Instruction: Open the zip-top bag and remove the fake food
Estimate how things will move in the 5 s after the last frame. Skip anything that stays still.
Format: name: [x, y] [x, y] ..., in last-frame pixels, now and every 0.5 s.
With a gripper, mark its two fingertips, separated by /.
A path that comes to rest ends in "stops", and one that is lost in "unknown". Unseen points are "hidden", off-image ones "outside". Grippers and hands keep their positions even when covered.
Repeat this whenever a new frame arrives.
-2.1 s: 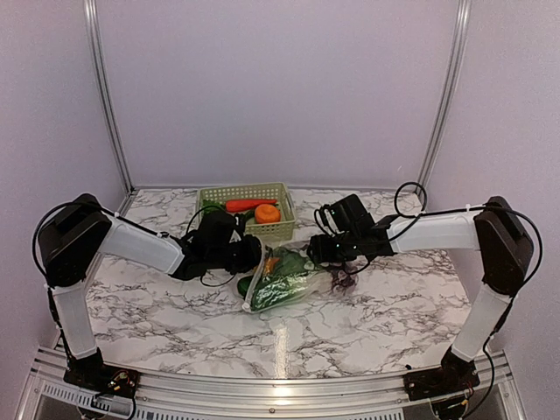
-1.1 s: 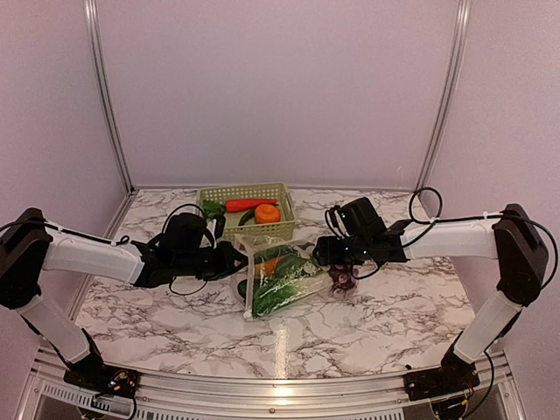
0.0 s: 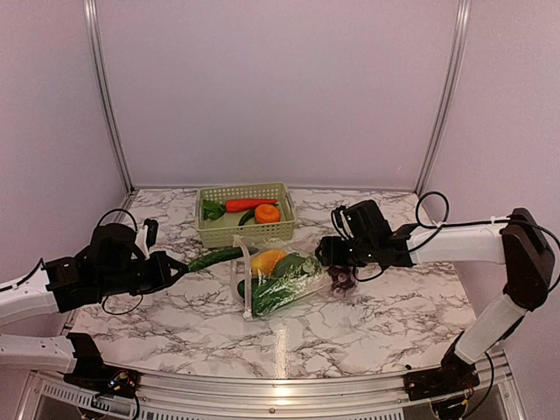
long green cucumber: [221, 256] [203, 239] [194, 221] [223, 197] [237, 193] [238, 206] [237, 213] stops
robot's left gripper: [184, 269]/[186, 268] [156, 264]/[158, 263] [161, 239]/[164, 238] [196, 205]/[198, 204] [213, 201]/[215, 200] [210, 211]/[217, 206] [198, 211]/[207, 204] [214, 259]/[222, 257] [232, 284]/[242, 281] [247, 290]/[258, 286] [261, 294]/[269, 291]
robot's right gripper: [316, 253]/[338, 254] [316, 253]/[338, 255] [317, 249]/[338, 251] [320, 246]/[342, 248] [322, 248]/[344, 250] [323, 248]/[345, 249] [323, 248]/[345, 249] [321, 252]/[343, 253] [317, 254]/[340, 255] [323, 259]/[346, 260] [328, 266]/[352, 267]

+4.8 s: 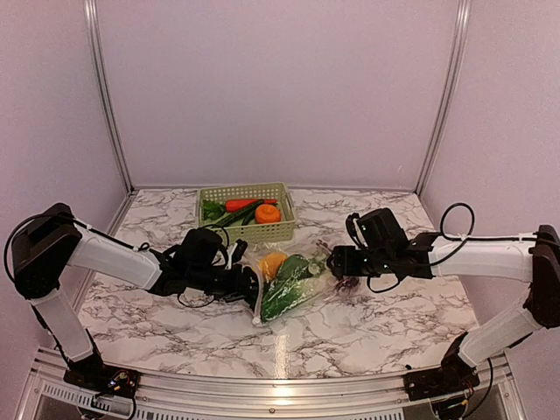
clear zip-top bag: [296, 280] [296, 280] [294, 278] [293, 277] [292, 271] [292, 269] [293, 269] [298, 269] stops
green and white bok choy: [289, 293] [289, 294] [287, 292] [286, 290] [282, 283] [280, 280] [281, 279] [287, 276] [289, 274] stops
yellow-orange mango: [272, 265] [272, 266] [270, 264] [269, 263] [262, 258] [260, 257] [261, 260] hidden hidden hidden hidden
robot's left gripper: [256, 293]/[268, 289] [265, 292]/[265, 292] [262, 285]/[262, 285] [261, 284]/[262, 284] [257, 275]/[258, 275] [252, 268]/[252, 268] [264, 271]/[265, 271] [273, 269]/[274, 269] [278, 265]/[278, 264] stops
robot's right gripper: [327, 263]/[351, 263] [332, 266]/[357, 267] [339, 269]/[360, 271] [342, 269]/[350, 270] [348, 269]/[348, 269] [347, 268]/[347, 268] [332, 269]/[352, 265] [293, 293]/[317, 272] [272, 312]/[290, 288] [260, 316]/[274, 297] [264, 304]/[270, 297]

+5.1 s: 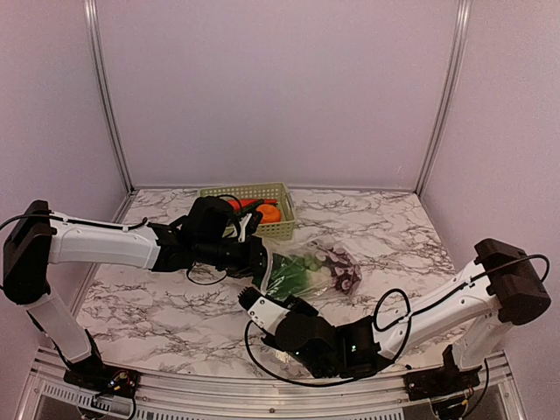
clear zip-top bag: [301, 269] [301, 269] [294, 267] [290, 266] [287, 267] [285, 269] [281, 270] [279, 275] [277, 280] [278, 283] [280, 286]
green and white bok choy: [291, 274] [291, 274] [284, 270] [278, 270] [272, 271] [264, 279] [256, 276] [255, 279] [256, 283] [261, 290] [266, 296]
dark green vegetable: [303, 263] [303, 263] [297, 261] [291, 260] [286, 261] [282, 265] [279, 264] [279, 266] stops
purple grape bunch: [340, 270] [340, 270] [334, 264] [329, 261] [326, 260] [323, 260] [320, 261] [318, 261] [317, 261] hidden [311, 260]
robot's left gripper: [279, 266]/[280, 266] [279, 266]/[279, 266] [268, 258]/[269, 258] [254, 257]/[255, 256] [244, 273]/[245, 272] [233, 276]/[234, 276] [223, 267]/[224, 267] [229, 273]/[230, 273] [242, 276]/[243, 276] [236, 298]/[237, 298] [241, 300]/[242, 300]
robot's right gripper: [266, 300]/[267, 298] [269, 300]/[269, 300] [275, 308]/[275, 308] [279, 310]/[279, 310] [287, 302]/[287, 302] [290, 301]/[290, 301] [293, 300]/[293, 300] [284, 299]/[303, 284] [264, 289]/[288, 272] [285, 289]/[314, 281] [279, 308]/[307, 303]

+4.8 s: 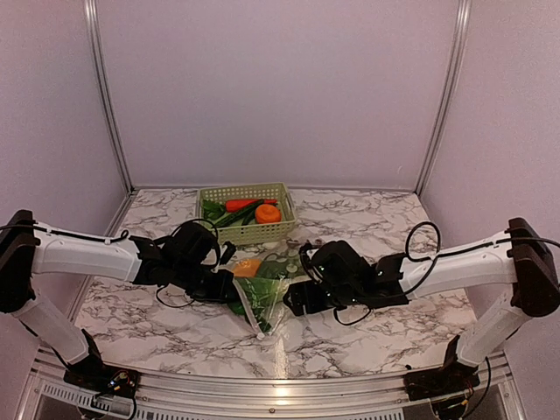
green and white bok choy: [265, 296] [267, 297] [263, 292] [258, 287] [257, 282] [235, 274] [209, 234] [216, 194] [238, 182] [249, 191] [249, 202]
yellow-orange mango: [246, 270] [247, 271] [249, 271] [250, 271] [254, 272] [255, 275] [254, 278] stops
dark green vegetable: [279, 268] [279, 270] [282, 267] [285, 265] [288, 265] [289, 266] [290, 271] stops
robot's left gripper: [239, 299]/[239, 299] [243, 302]/[244, 302] [243, 296]/[244, 296] [233, 277]/[233, 276] [245, 268]/[245, 268] [223, 262]/[224, 262] [201, 221]/[202, 221] [208, 174]/[209, 173] [247, 164]/[247, 163] [230, 186]/[234, 182] [215, 161]/[227, 154]
robot's right gripper: [284, 299]/[313, 293] [285, 307]/[299, 305] [296, 300]/[296, 300] [308, 298]/[308, 298] [313, 298]/[313, 298] [318, 295]/[318, 295] [318, 293]/[318, 293] [311, 285]/[324, 283] [307, 268]/[332, 266] [322, 261]/[348, 259] [319, 269]/[346, 264]

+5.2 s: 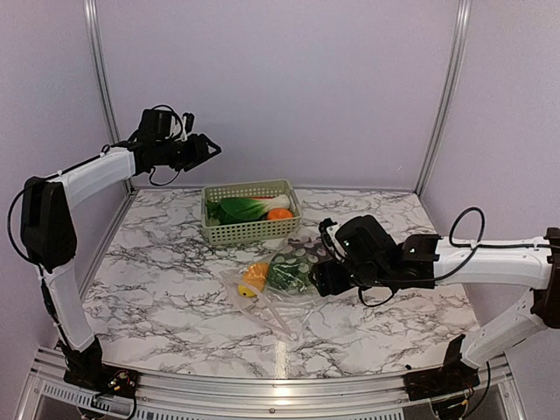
yellow-orange mango: [253, 279] [253, 279] [251, 278] hidden [245, 277] [243, 277] [243, 277] [246, 277] [248, 277] [247, 272] [242, 274]
dark green vegetable: [289, 275] [289, 275] hidden hidden [276, 276] stops
robot's left gripper: [207, 158]/[220, 151] [197, 190]/[211, 182] [192, 226]/[204, 219] [205, 274]/[214, 270] [213, 275]/[219, 271] [217, 282]/[224, 277] [225, 284]/[234, 278] [230, 279]/[243, 272] [233, 283]/[251, 279] [235, 281]/[250, 278] [231, 279]/[246, 276]
robot's right gripper: [309, 278]/[335, 268] [262, 297]/[282, 282] [258, 296]/[266, 290] [240, 286]/[240, 286] [227, 275]/[227, 275] [214, 273]/[225, 270] [252, 251]/[261, 250] [253, 258]/[256, 257] [251, 268]/[251, 268] [252, 272]/[252, 272] [257, 269]/[257, 269]

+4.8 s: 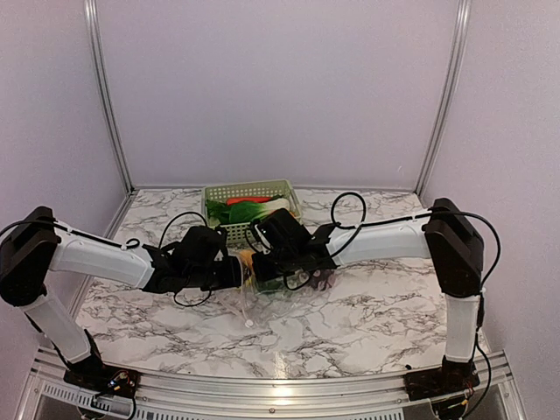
yellow-orange mango: [245, 269] [237, 284] [221, 299] [205, 307] [209, 270] [237, 214] [252, 190] [244, 196] [236, 202] [230, 206] [230, 207]
robot's left gripper: [234, 276]/[249, 273] [226, 293]/[241, 290] [214, 310]/[228, 308] [191, 316]/[203, 315] [199, 271]/[212, 268] [223, 218]/[238, 213] [247, 185]/[262, 184] [229, 187]/[242, 196] [225, 187]/[240, 200] [219, 182]/[237, 192] [206, 206]/[224, 207]
robot's right gripper: [256, 270]/[256, 270] [257, 268]/[257, 268] [257, 267]/[257, 267] [252, 262]/[253, 262] [251, 240]/[263, 238] [277, 227]/[304, 224] [304, 216]/[335, 215] [319, 219]/[350, 220] [321, 221]/[353, 222] [316, 232]/[350, 228] [299, 248]/[330, 241]

